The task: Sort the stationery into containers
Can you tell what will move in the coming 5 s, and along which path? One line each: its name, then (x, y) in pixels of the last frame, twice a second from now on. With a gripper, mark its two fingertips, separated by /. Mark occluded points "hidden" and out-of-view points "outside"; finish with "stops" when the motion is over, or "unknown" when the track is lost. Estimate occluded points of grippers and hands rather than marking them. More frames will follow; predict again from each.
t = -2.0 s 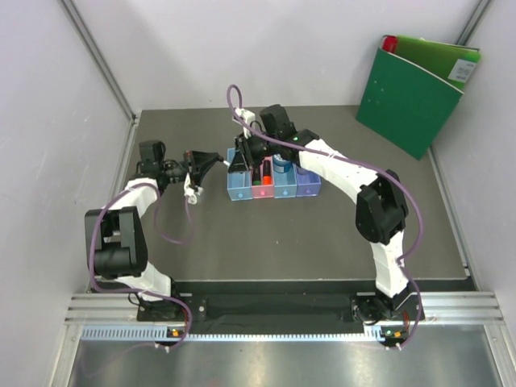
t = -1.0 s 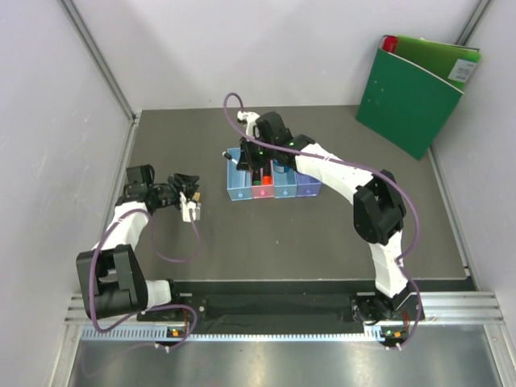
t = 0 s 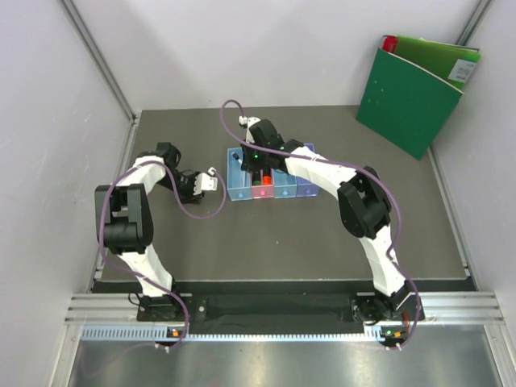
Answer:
white marker with black cap: (239, 162) (238, 161) (237, 161) (237, 161) (237, 161) (237, 161) (234, 175) stops
robot's left gripper: (201, 198)/(200, 203) (196, 188)/(194, 201) (196, 184)/(192, 197) (199, 193)/(194, 204) (198, 193)/(193, 203) (198, 193)/(194, 201) (197, 194)/(195, 199) (199, 195)/(194, 205) (204, 191)/(199, 202) (203, 190)/(198, 199) (195, 192)/(190, 201)
robot's right gripper: (243, 168)/(244, 168) (242, 168)/(242, 168) (241, 168)/(242, 168) (241, 168)/(242, 168) (241, 168)/(242, 168) (241, 168)/(242, 168) (236, 171)/(245, 168) (234, 172)/(245, 168) (235, 172)/(245, 168) (235, 170)/(245, 166) (235, 152)/(248, 145)

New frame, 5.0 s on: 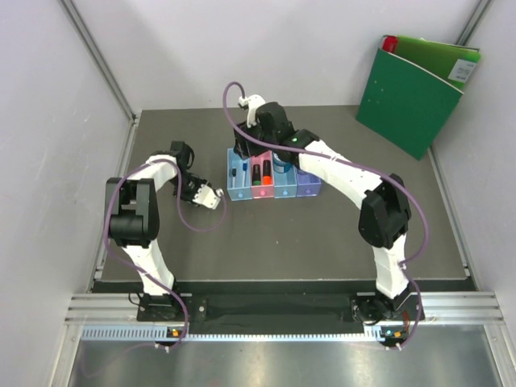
robot's left gripper: (195, 193)/(190, 201) (197, 194)/(191, 202) (199, 201)/(198, 202) (214, 186)/(214, 187) (270, 168)/(270, 172) (284, 172)/(284, 175) (287, 166)/(287, 178) (284, 165)/(284, 179) (238, 115)/(257, 141) (159, 147)/(190, 163) (141, 153)/(171, 160)
robot's right gripper: (236, 150)/(249, 143) (246, 135)/(271, 122) (253, 131)/(278, 118) (294, 107)/(323, 97) (343, 99)/(377, 90) (359, 111)/(393, 103) (358, 113)/(393, 106) (360, 114)/(395, 107) (361, 140)/(394, 129) (367, 160)/(402, 146) (366, 163)/(400, 147)

